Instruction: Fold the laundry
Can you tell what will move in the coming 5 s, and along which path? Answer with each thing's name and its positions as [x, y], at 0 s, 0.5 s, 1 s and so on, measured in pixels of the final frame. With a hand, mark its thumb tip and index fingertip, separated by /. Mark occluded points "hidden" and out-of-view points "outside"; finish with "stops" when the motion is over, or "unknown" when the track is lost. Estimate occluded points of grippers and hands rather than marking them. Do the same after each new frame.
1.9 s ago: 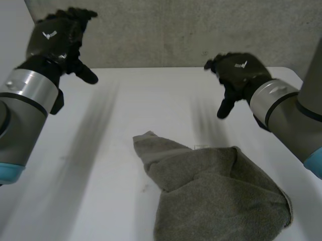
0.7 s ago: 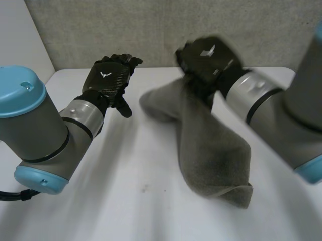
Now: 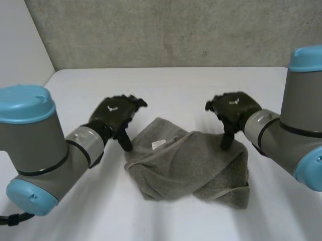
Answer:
gray towel: [188, 164] [188, 164] [187, 163] [161, 71] [162, 105] [159, 120] [157, 135] [158, 136] [160, 129] [169, 110] [169, 122]
left robot hand: [129, 149]/[146, 105] [140, 177]/[149, 153] [128, 174]/[140, 151] [117, 68]/[126, 46] [120, 139]/[130, 117] [105, 147]/[116, 122] [90, 155]/[102, 126] [94, 166]/[107, 141] [89, 152]/[100, 132] [73, 98]/[81, 80] [92, 107]/[100, 93]
right robot hand: [224, 148]/[207, 108] [237, 162]/[218, 124] [191, 160]/[167, 133] [211, 33]/[200, 21] [199, 128]/[184, 108] [205, 143]/[191, 123] [211, 158]/[198, 139] [211, 160]/[198, 141] [217, 150]/[204, 130] [237, 107]/[222, 88] [226, 113]/[212, 97]

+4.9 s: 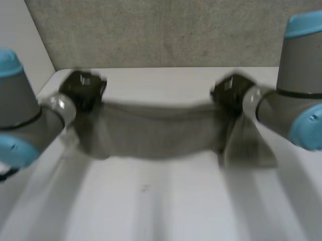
gray towel: [169, 131] [167, 84] [176, 124] [173, 127] [169, 130] [168, 132] [168, 131] [168, 134] [169, 140] [169, 145] [170, 150]
left robot hand: [93, 110]/[102, 96] [86, 95]/[95, 80] [78, 122]/[85, 103] [75, 123]/[82, 105] [71, 125]/[78, 108] [69, 126]/[76, 108] [69, 126]/[76, 108] [64, 139]/[74, 120] [58, 161]/[71, 142] [68, 149]/[80, 132] [79, 137]/[90, 121]
right robot hand: [229, 115]/[214, 99] [217, 104]/[201, 88] [228, 152]/[220, 126] [234, 160]/[225, 136] [240, 168]/[230, 147] [241, 172]/[231, 152] [238, 170]/[229, 152] [253, 164]/[243, 151] [283, 163]/[271, 150] [276, 159]/[263, 147] [269, 155]/[256, 143]

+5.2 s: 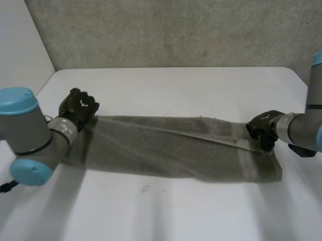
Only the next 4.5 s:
gray towel: [172, 148] [172, 138] [170, 141] [170, 141] [171, 144] [173, 147] [175, 150] [173, 151] [171, 150] [168, 149]
left robot hand: [88, 122]/[96, 108] [100, 113]/[108, 97] [89, 97]/[105, 65] [78, 122]/[90, 77] [78, 129]/[91, 82] [81, 132]/[94, 85] [84, 134]/[98, 87] [95, 141]/[108, 95] [107, 149]/[119, 103] [119, 157]/[130, 111]
right robot hand: [265, 149]/[253, 137] [256, 128]/[246, 110] [263, 97]/[252, 57] [263, 152]/[254, 127] [243, 158]/[231, 131] [217, 153]/[202, 119] [191, 147]/[174, 107] [194, 147]/[177, 111] [203, 148]/[188, 118] [213, 149]/[199, 126]

